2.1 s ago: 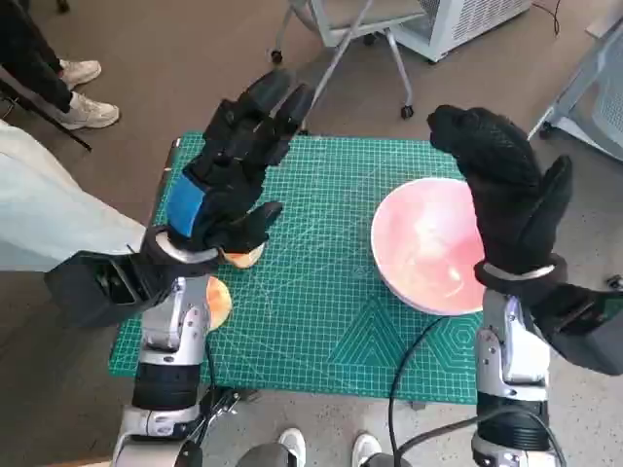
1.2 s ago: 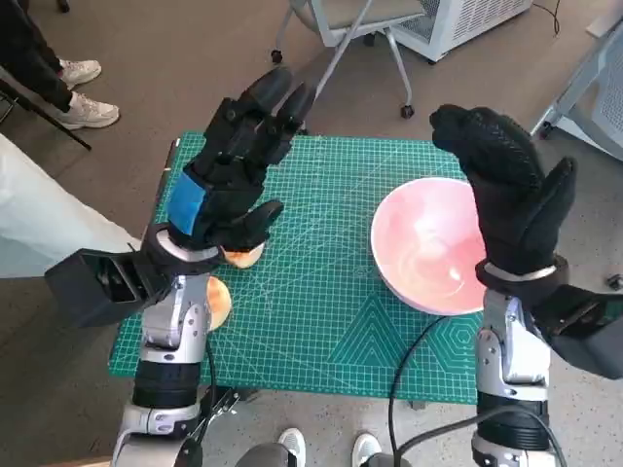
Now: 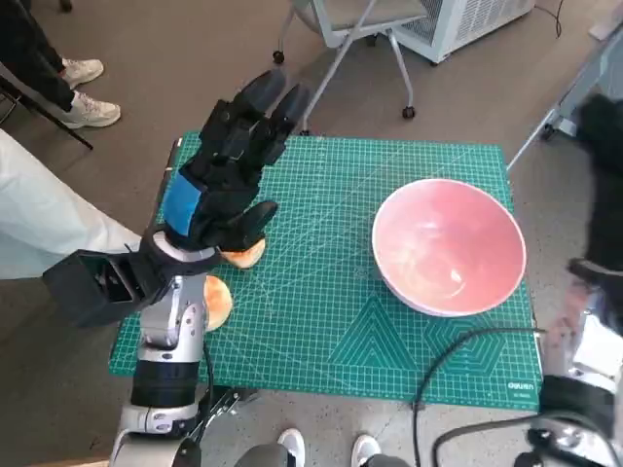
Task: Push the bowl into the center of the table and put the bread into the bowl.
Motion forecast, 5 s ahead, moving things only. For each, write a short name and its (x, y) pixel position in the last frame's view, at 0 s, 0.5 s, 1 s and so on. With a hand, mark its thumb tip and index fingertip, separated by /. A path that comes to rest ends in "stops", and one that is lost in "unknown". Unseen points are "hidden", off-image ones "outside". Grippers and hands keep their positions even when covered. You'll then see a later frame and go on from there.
pink bowl: (447, 247) (447, 247) (434, 241) (421, 235) (408, 229) (386, 231) (367, 232) (352, 232) stops
hand on the left: (274, 205)/(280, 73) (268, 201)/(270, 70) (262, 201)/(261, 71) (256, 201)/(252, 71) (250, 200)/(243, 72) (240, 203)/(231, 75) (233, 205)/(223, 77) (233, 205)/(219, 76) (237, 206)/(225, 78) (250, 206)/(241, 77) (263, 206)/(259, 77)
hand on the right: (621, 161)/(584, 105) outside outside outside (542, 195)/(498, 179) (520, 182)/(473, 169) (500, 172)/(452, 160) (484, 164)/(437, 155) (488, 164)/(441, 154) (516, 149)/(457, 125) (538, 140)/(462, 104)

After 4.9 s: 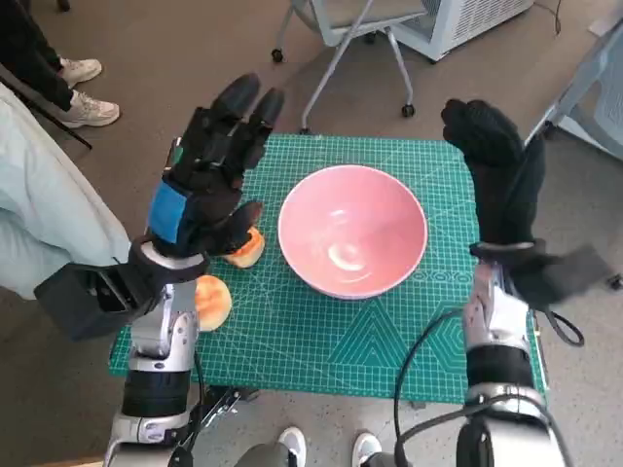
hand on the left: (260, 205)/(254, 77) (275, 208)/(277, 76) (278, 209)/(284, 78) (264, 215)/(273, 90) (225, 223)/(240, 112) (203, 230)/(228, 135) (214, 241)/(252, 164) (221, 246)/(263, 182) (217, 250)/(260, 201) (220, 251)/(256, 212) (222, 251)/(256, 212)
hand on the right: (539, 136)/(469, 102) (532, 156)/(434, 113) (518, 163)/(416, 119) (510, 163)/(409, 120) (509, 163)/(407, 120) (509, 162)/(408, 120) (510, 162)/(408, 119) (514, 163)/(413, 119) (520, 165)/(420, 121) stops

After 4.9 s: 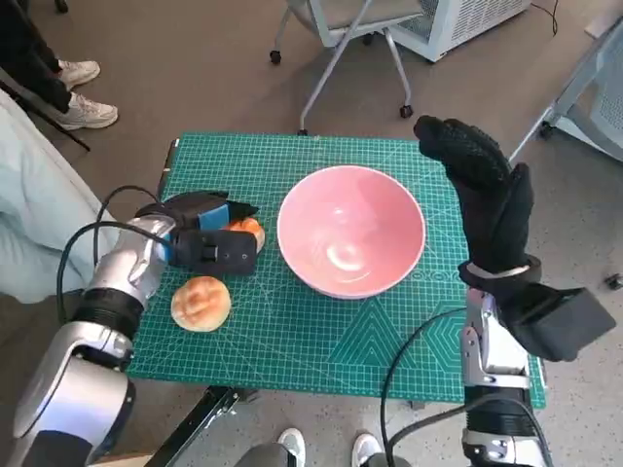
oblong striped bread: (229, 233) (230, 235) (241, 188) (272, 164) (343, 199) (350, 219) (358, 238) (353, 241) (347, 244) (353, 238) (357, 234)
hand on the left: (222, 252)/(257, 210) (222, 248)/(253, 218) (222, 201)/(266, 166) (248, 178)/(301, 131) (313, 204)/(374, 169) (325, 226)/(380, 194) (337, 248)/(386, 218) (305, 246)/(354, 187) (273, 245)/(321, 156) (207, 269)/(259, 170) (167, 309)/(223, 212)
hand on the right: (523, 166)/(421, 120) (521, 166)/(420, 122) (521, 168)/(420, 123) (523, 167)/(422, 124) (526, 167)/(422, 124) (531, 168)/(427, 124) (536, 169)/(432, 125) (535, 171)/(430, 125) (533, 172)/(428, 125) (532, 174)/(426, 127) (530, 176)/(423, 130)

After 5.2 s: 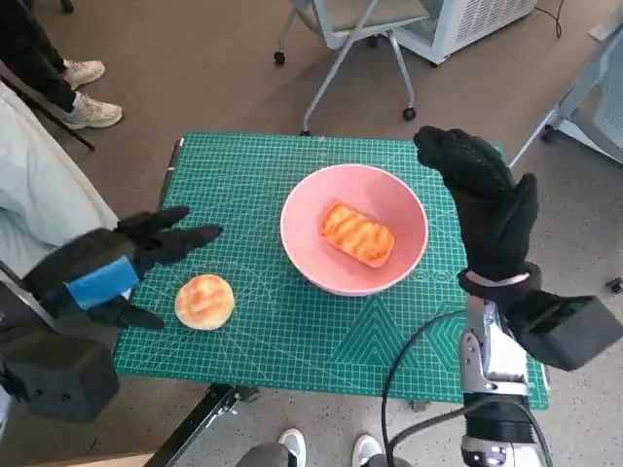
round bread bun: (202, 304) (202, 304) (202, 304) (201, 305) (197, 312) (194, 303) (195, 269) (237, 219) (306, 182) (353, 190) (357, 215)
hand on the left: (164, 324)/(221, 230) (177, 337)/(235, 248) (189, 340)/(246, 262) (187, 335)/(244, 282) (188, 334)/(235, 296) (190, 320)/(229, 294) (192, 288)/(227, 269) (232, 243)/(269, 229) (296, 204)/(342, 195) (346, 207)/(394, 199) (357, 215)/(408, 193)
hand on the right: (530, 176)/(422, 131) (527, 175)/(420, 132) (527, 176)/(420, 133) (529, 177)/(421, 134) (527, 176)/(420, 136) (527, 176)/(419, 136) (529, 176)/(421, 135) (531, 176)/(422, 136) (536, 178)/(426, 137) (547, 185)/(439, 142) (553, 188)/(446, 143)

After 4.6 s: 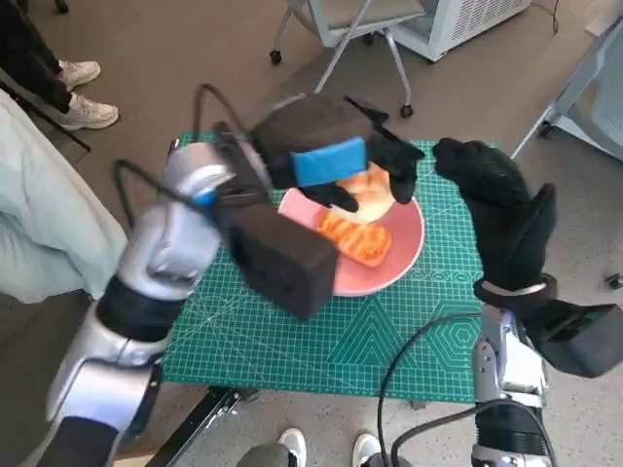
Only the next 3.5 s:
round bread bun: (362, 192) (355, 220) (348, 249) (346, 261) stops
hand on the left: (356, 207)/(404, 199) (357, 217)/(409, 192) (358, 226)/(414, 184) (347, 231)/(410, 169) (332, 206)/(372, 107) (319, 182)/(328, 55) (310, 192)/(315, 66) (311, 201)/(321, 72)
hand on the right: (549, 186)/(442, 143) (554, 189)/(447, 143) (560, 192)/(452, 142) (558, 196)/(452, 145) (566, 179)/(452, 125) (575, 158)/(452, 100) stops

